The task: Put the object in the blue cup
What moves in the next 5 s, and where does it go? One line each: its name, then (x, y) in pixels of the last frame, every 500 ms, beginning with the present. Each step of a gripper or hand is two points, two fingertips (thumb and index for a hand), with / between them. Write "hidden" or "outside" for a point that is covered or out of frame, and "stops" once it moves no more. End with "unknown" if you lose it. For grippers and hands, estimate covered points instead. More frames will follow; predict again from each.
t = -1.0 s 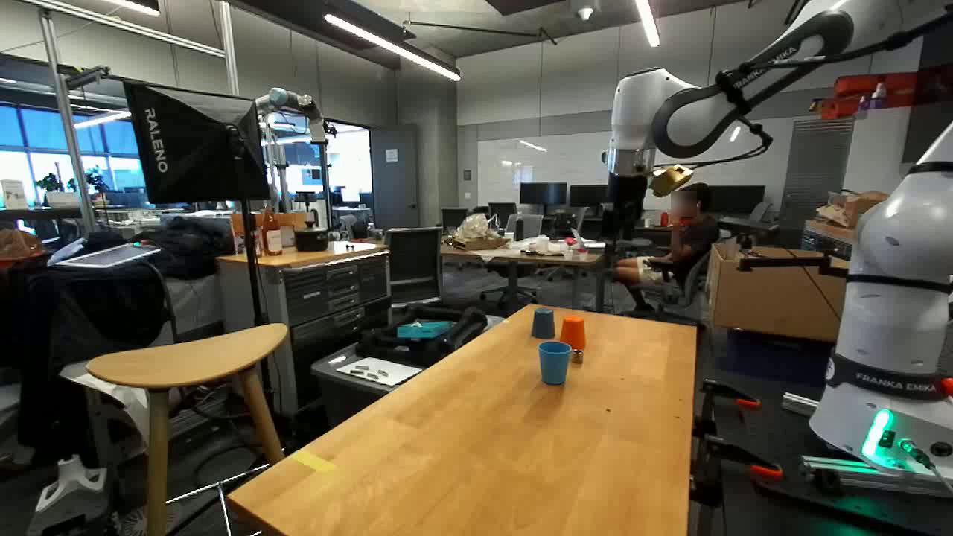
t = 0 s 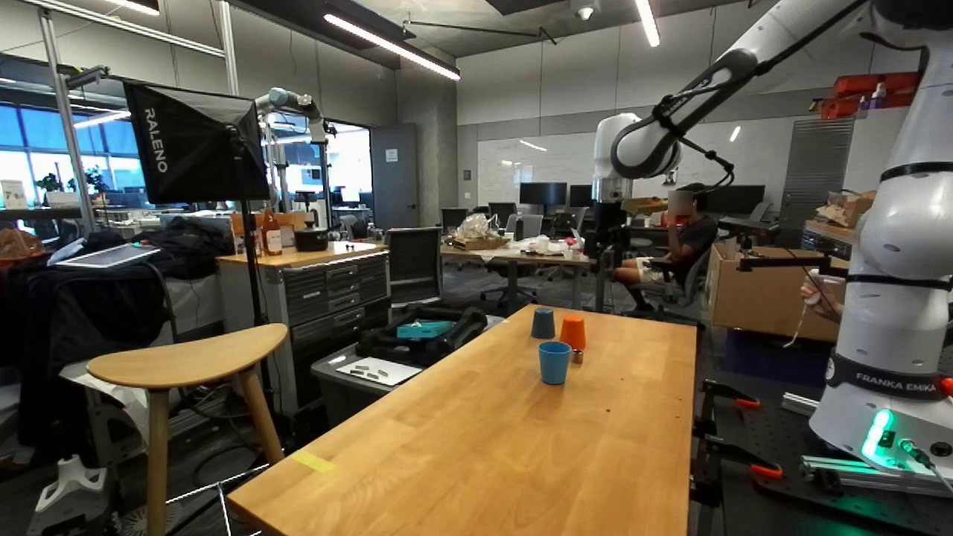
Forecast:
small brown object: (578, 356) (578, 356) (578, 356) (578, 356) (577, 352) (575, 341) (573, 330) (566, 326) (557, 329) hidden hidden
operator's hand: (813, 277)/(803, 287) (803, 288)/(791, 299) (796, 297)/(783, 306) (796, 301)/(783, 310) (801, 296)/(787, 305) (807, 281)/(794, 291) (814, 266)/(801, 276) (806, 260)/(793, 271) (788, 265)/(775, 275) (791, 264)/(777, 274) (797, 258)/(783, 267)
gripper: (616, 266)/(596, 273) (600, 298)/(577, 305) (602, 333)/(577, 343) (594, 352)/(567, 361) (585, 352)/(563, 358) (581, 359)/(571, 361) (578, 336)/(568, 338) (570, 330)/(560, 331) (562, 338)/(552, 338) (554, 345)/(544, 345) (557, 351)/(545, 352)

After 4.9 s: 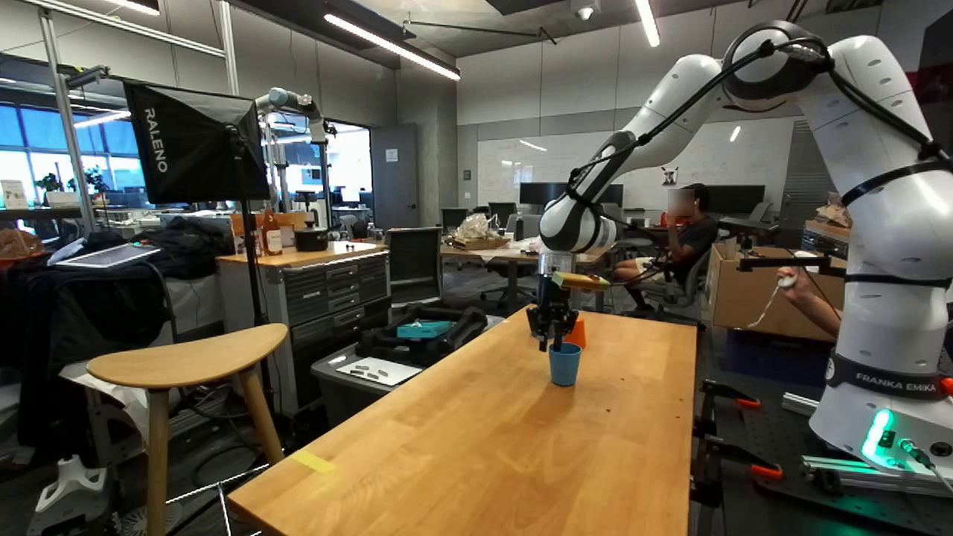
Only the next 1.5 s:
operator's hand: (794, 264)/(779, 272) (817, 226)/(802, 237) (825, 214)/(810, 225) (835, 201)/(819, 213)
gripper: (558, 351)/(544, 351) (554, 333)/(552, 333) (573, 302)/(559, 302) (593, 264)/(578, 271)

